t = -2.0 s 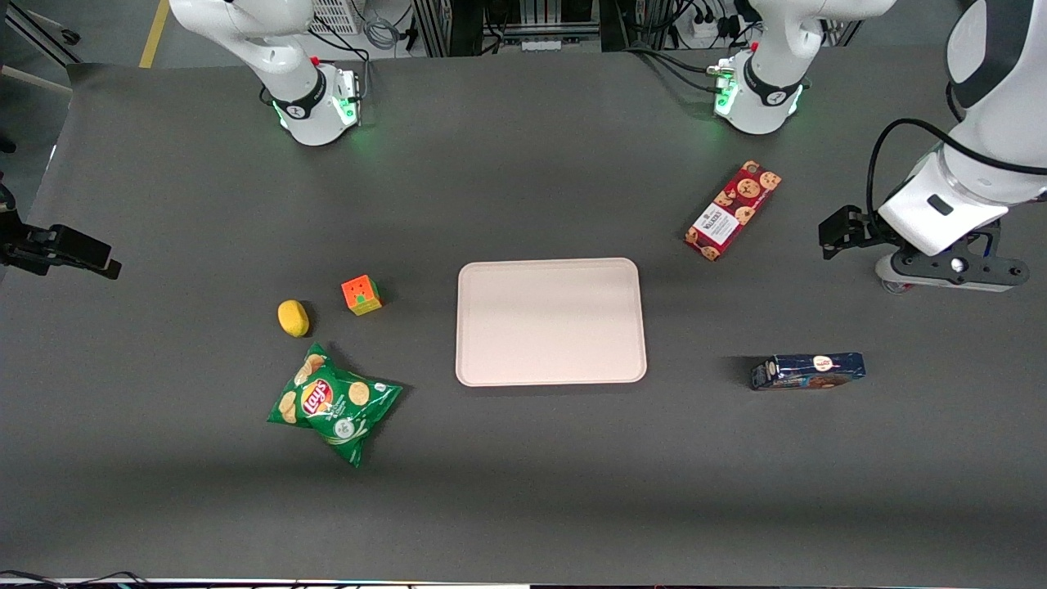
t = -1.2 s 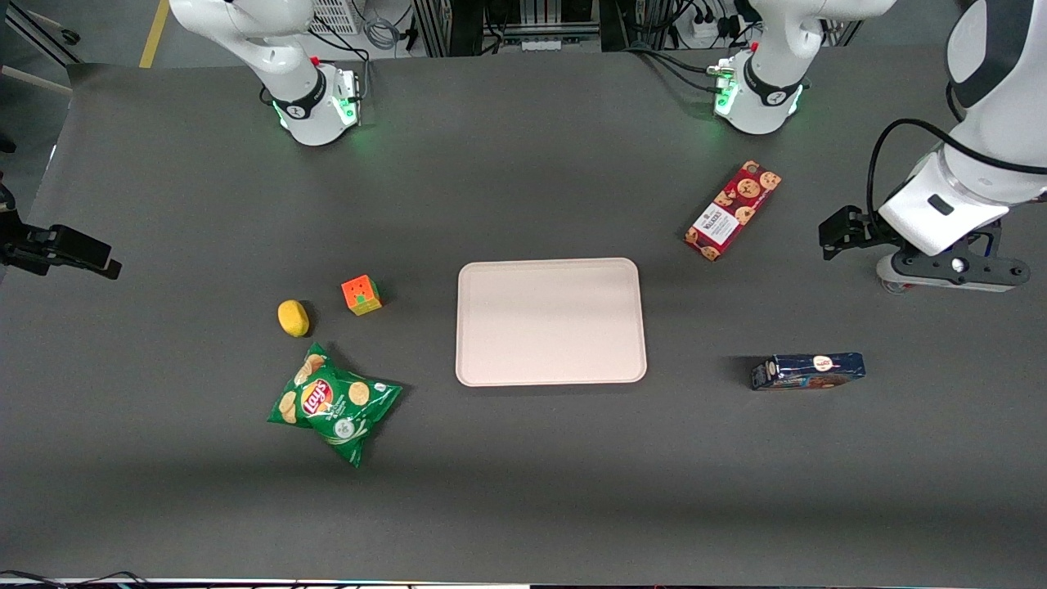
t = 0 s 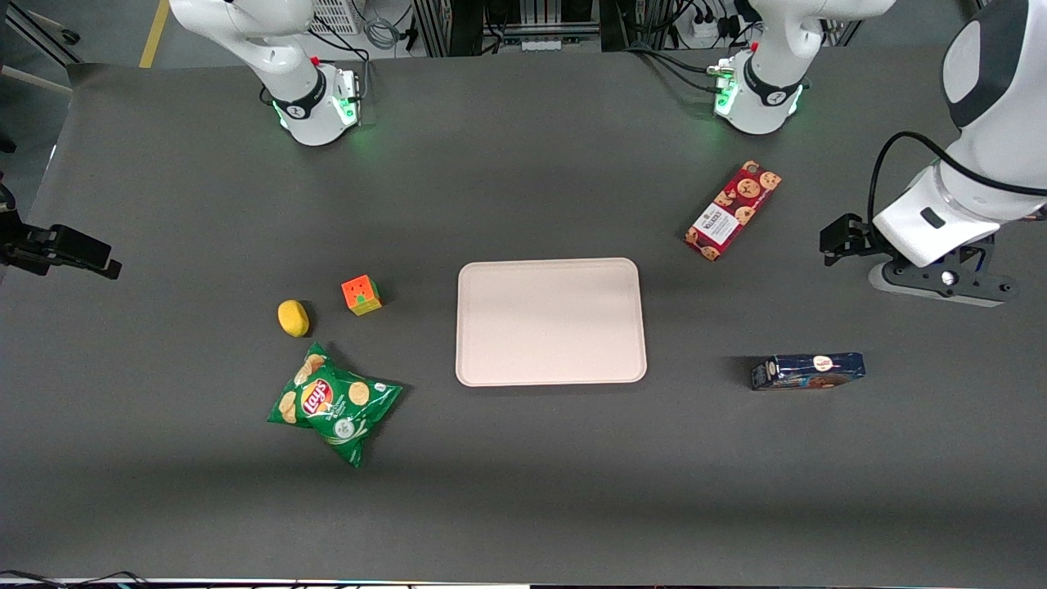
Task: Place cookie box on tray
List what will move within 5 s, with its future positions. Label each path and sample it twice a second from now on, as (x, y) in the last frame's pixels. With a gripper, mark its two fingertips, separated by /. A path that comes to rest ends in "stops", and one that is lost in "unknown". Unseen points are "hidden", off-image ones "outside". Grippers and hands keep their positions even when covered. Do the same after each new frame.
right gripper: (879, 283)/(944, 294) (892, 345)/(955, 355) (839, 324)/(877, 371) (825, 329)/(836, 383) (810, 345)/(817, 399) (806, 345)/(814, 397) (801, 345)/(810, 395) (797, 347)/(809, 392) (799, 354)/(806, 385) (803, 363)/(810, 387) (823, 363)/(833, 389)

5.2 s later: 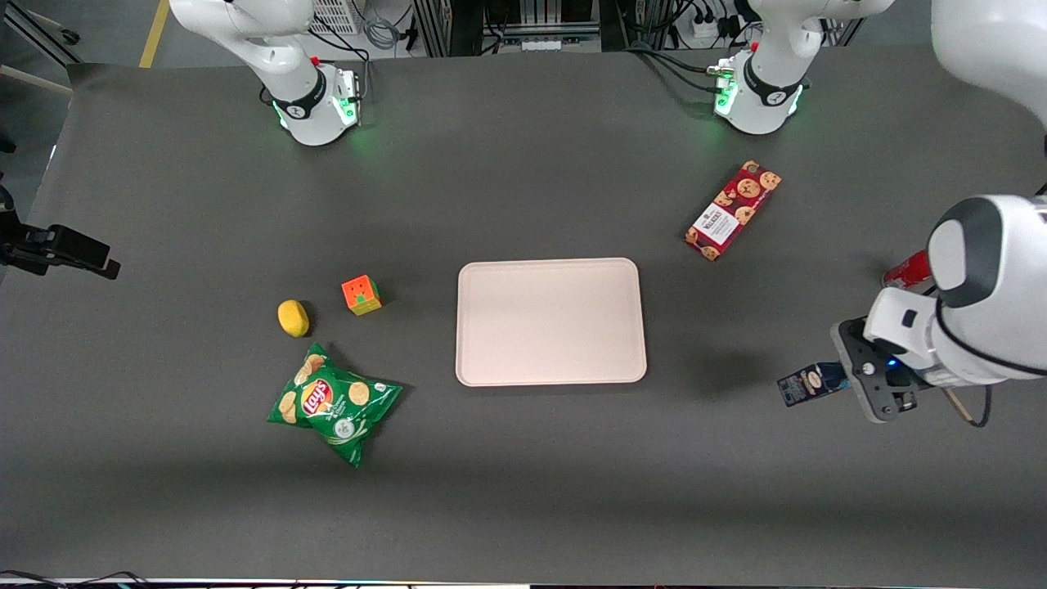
dark blue cookie box: (836, 375) (869, 326) (864, 319) (797, 291) (712, 252) (642, 257) (619, 281) (610, 296) stops
right gripper: (836, 360)/(847, 388) (880, 306)/(895, 335) (879, 295)/(898, 321) (802, 280)/(832, 295) (711, 250)/(744, 254) (639, 261)/(668, 260) (612, 288)/(637, 287) (601, 303)/(625, 303) (602, 312)/(627, 312) (598, 314)/(634, 314) (593, 314)/(640, 314)

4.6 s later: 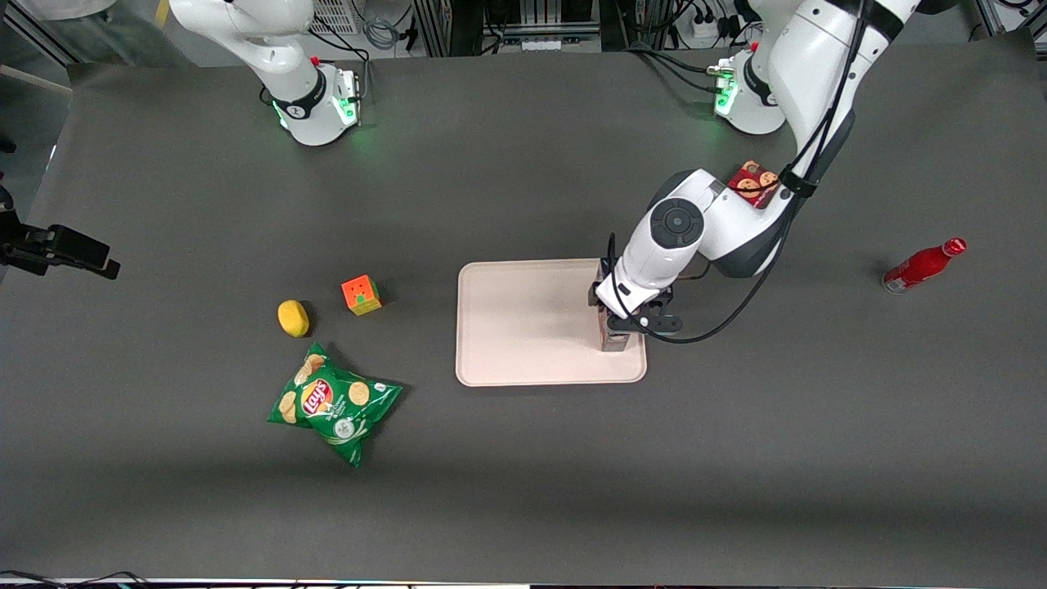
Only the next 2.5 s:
right gripper: (597, 314)/(636, 314) (592, 314)/(641, 314) (591, 299)/(641, 299) (643, 251)/(705, 256) (892, 231)/(969, 244) (895, 261)/(967, 270)

